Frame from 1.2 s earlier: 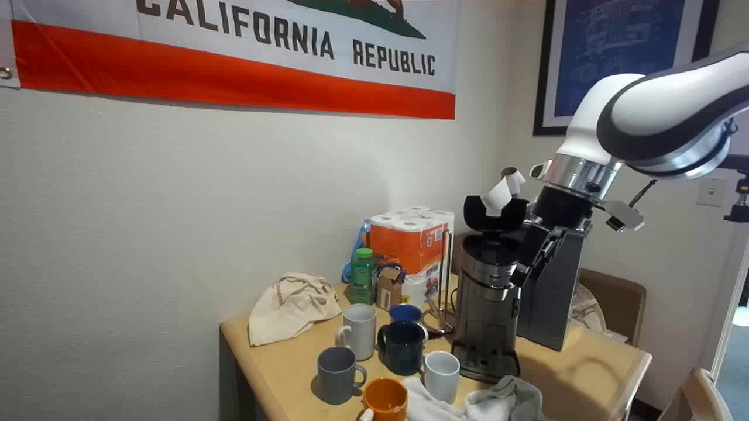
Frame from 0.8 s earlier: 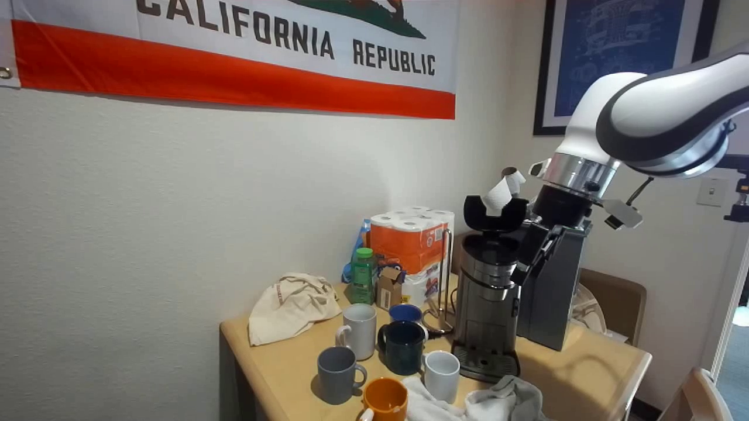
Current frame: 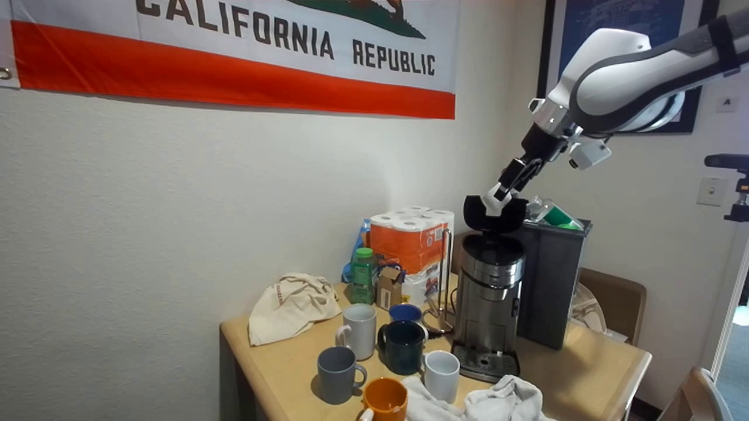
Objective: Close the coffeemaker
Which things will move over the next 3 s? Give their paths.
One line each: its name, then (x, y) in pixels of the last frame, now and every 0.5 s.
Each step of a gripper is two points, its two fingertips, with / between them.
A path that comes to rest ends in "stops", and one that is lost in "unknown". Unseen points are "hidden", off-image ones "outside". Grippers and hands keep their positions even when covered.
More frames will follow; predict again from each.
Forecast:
black coffeemaker lid: (495, 215) (495, 215) (495, 215) (494, 219) (493, 238) (493, 244) (493, 244)
gripper: (515, 190)/(499, 199) (517, 178)/(497, 187) (524, 196)/(501, 201) (517, 216)/(492, 215) (514, 221)/(489, 217) (512, 223)/(487, 220) (511, 216)/(490, 216)

